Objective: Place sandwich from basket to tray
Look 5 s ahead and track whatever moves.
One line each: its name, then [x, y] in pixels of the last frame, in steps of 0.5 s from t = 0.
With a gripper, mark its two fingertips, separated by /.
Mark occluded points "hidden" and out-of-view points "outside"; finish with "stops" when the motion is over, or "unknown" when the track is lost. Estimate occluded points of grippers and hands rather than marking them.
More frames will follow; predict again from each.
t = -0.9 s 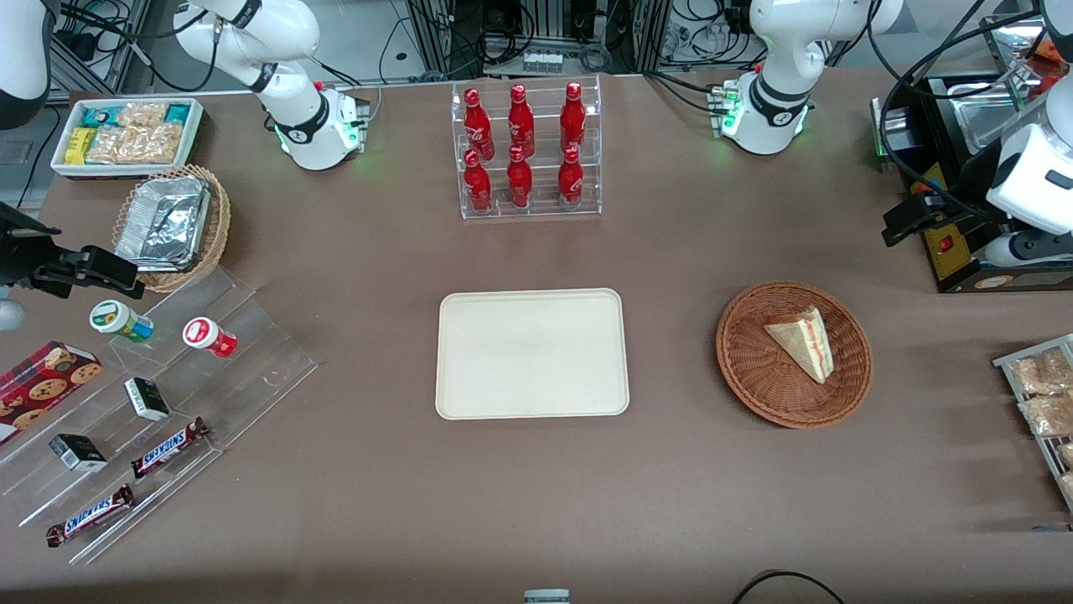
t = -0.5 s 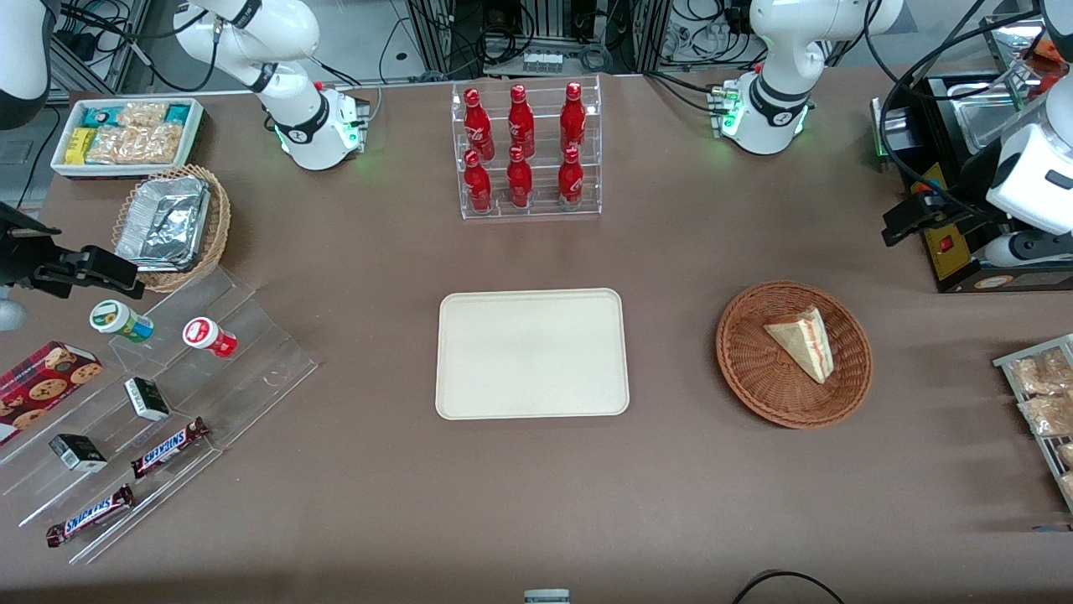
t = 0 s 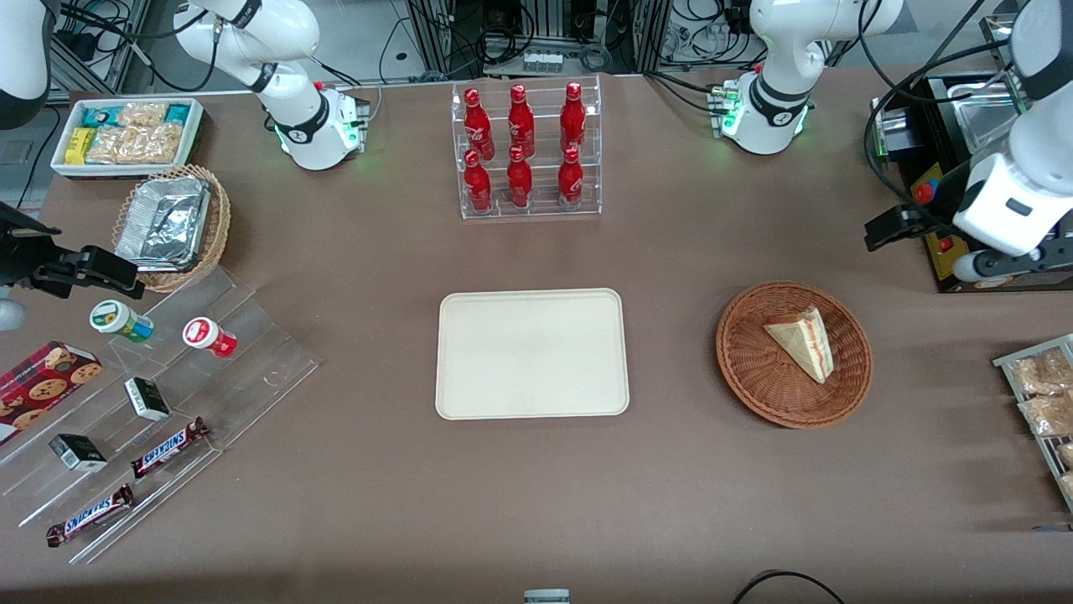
triangular sandwich: [805, 342] [805, 342] [805, 342] [805, 342] [805, 342] [805, 342] [805, 342] [805, 342] [804, 339] [694, 330] [619, 340]
gripper: [871, 244]/[935, 232] [842, 270]/[896, 252] [820, 297]/[865, 273] [809, 310]/[849, 286] [796, 322]/[833, 298] [795, 334]/[830, 310] [794, 339]/[821, 319] [802, 336]/[812, 328] [801, 322]/[809, 319] [688, 303]/[696, 302] [610, 314]/[618, 314]

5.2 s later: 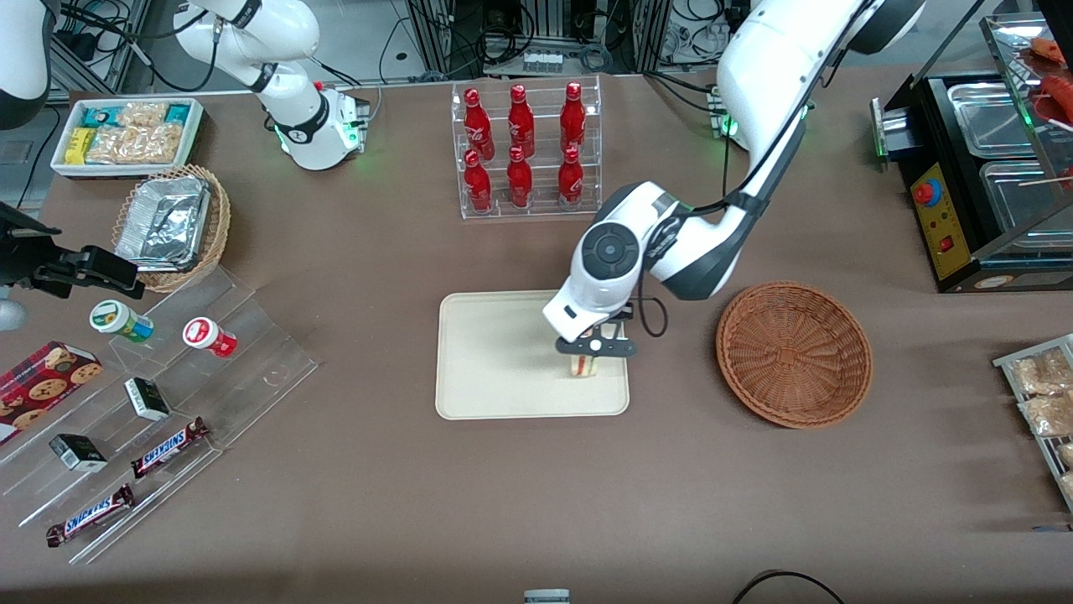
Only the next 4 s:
gripper: [588, 322]/[596, 322] [576, 339]/[583, 339] [576, 346]/[584, 346] [562, 345]/[592, 345] [559, 358]/[607, 357] [622, 381]/[675, 370] [716, 379]/[772, 361] [799, 328]/[863, 316] [873, 235]/[943, 226]

